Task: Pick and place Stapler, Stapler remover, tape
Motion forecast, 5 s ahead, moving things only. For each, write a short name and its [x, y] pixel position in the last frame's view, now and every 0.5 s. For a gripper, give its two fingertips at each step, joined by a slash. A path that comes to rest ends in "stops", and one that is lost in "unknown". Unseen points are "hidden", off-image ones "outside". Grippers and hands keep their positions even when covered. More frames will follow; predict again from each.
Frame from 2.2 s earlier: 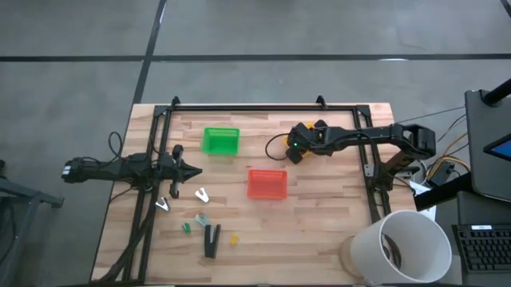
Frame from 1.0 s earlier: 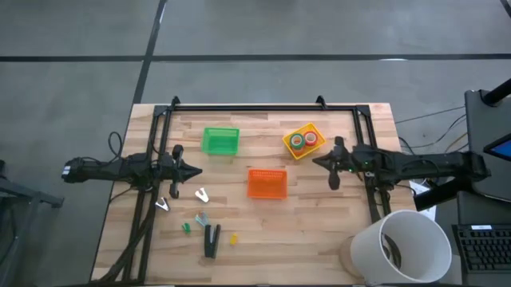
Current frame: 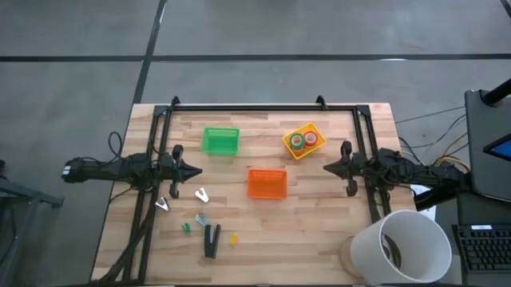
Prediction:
robot's left gripper: [202, 171]/[202, 172] [202, 171]/[202, 172] [202, 171]/[202, 172] [202, 171]/[202, 172] [202, 171]/[202, 172] [193, 156]/[193, 157] [205, 164]/[205, 164] [218, 175]/[218, 181] [221, 196]/[224, 202] [225, 212]/[230, 220] [227, 222]/[232, 230]

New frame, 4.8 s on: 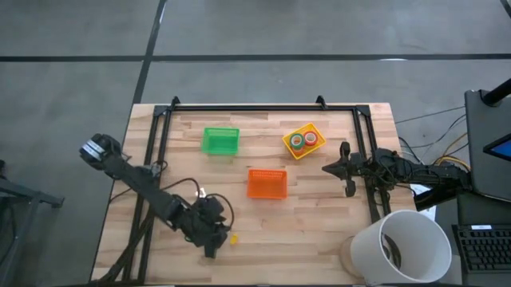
small yellow stapler: [234, 238] [234, 238] [234, 238] [234, 238] [234, 238] [234, 238] [234, 238] [234, 238] [235, 236] [245, 230] [256, 221]
robot's left gripper: [226, 220]/[231, 228] [229, 222]/[234, 231] [229, 222]/[234, 231] [229, 222]/[234, 230] [228, 223]/[234, 232] [228, 230]/[233, 238] [230, 233]/[236, 242] [231, 234]/[237, 242] [235, 235]/[237, 238] [245, 226]/[247, 230] [257, 214]/[260, 219]

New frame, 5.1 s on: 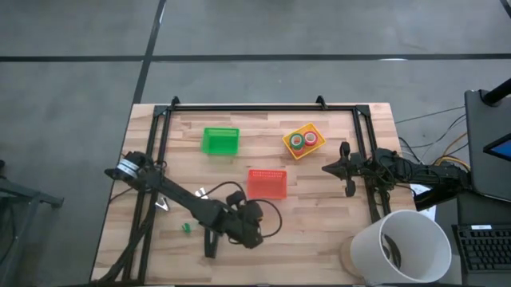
small yellow stapler: [259, 219] hidden hidden hidden hidden [267, 182] stops
large black stapler: [212, 241] [212, 241] [212, 241] [212, 241] [212, 241] [212, 241] hidden hidden hidden hidden [240, 228]
robot's left gripper: [260, 213]/[262, 217] [265, 204]/[267, 208] [265, 185]/[267, 189] [259, 174]/[262, 178] [260, 185]/[262, 188] [234, 218]/[238, 226] [216, 224]/[223, 232] [215, 225]/[222, 232] [216, 227]/[222, 233] [227, 225]/[228, 227] [244, 214]/[245, 216]

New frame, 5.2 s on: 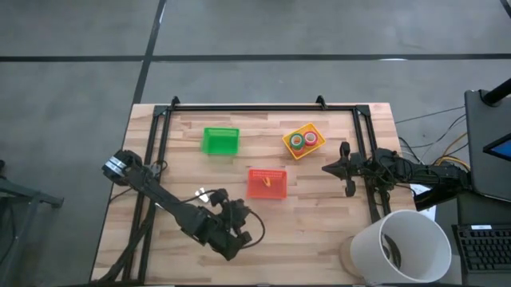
large black stapler: [240, 228] [252, 209] [266, 183] hidden hidden hidden [265, 187] stops
robot's left gripper: [247, 207]/[249, 209] [257, 186]/[258, 188] [272, 169]/[274, 171] [277, 175]/[278, 178] [278, 178]/[280, 185] [237, 201]/[238, 211] [190, 197]/[195, 205] [168, 201]/[167, 208] [168, 199]/[167, 204] [168, 197]/[166, 201] [167, 199]/[167, 199]

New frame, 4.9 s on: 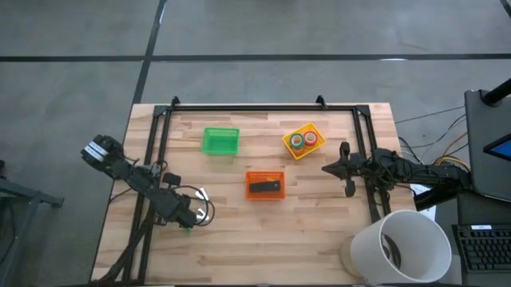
robot's left gripper: [167, 198]/[167, 200] [169, 199]/[169, 199] [188, 190]/[188, 190] [200, 174]/[200, 174] [217, 149]/[217, 149] [216, 136]/[216, 136] [219, 135]/[219, 135] [217, 136]/[218, 138] [215, 148]/[217, 151] [206, 201]/[210, 213] [193, 220]/[194, 234]

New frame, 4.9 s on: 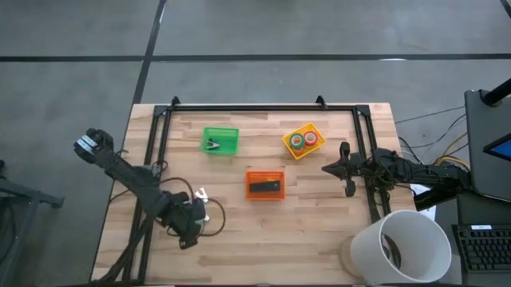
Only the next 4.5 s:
small green stapler: hidden hidden hidden hidden hidden [205, 215] [237, 195] [253, 190] [260, 193] [260, 191]
robot's left gripper: [193, 219]/[196, 233] [186, 219]/[190, 232] [187, 224]/[191, 236] [187, 223]/[190, 234] [189, 224]/[191, 233] [212, 214]/[215, 223] [236, 189]/[241, 199] [251, 186]/[256, 194] [260, 189]/[265, 198] [259, 186]/[264, 195]

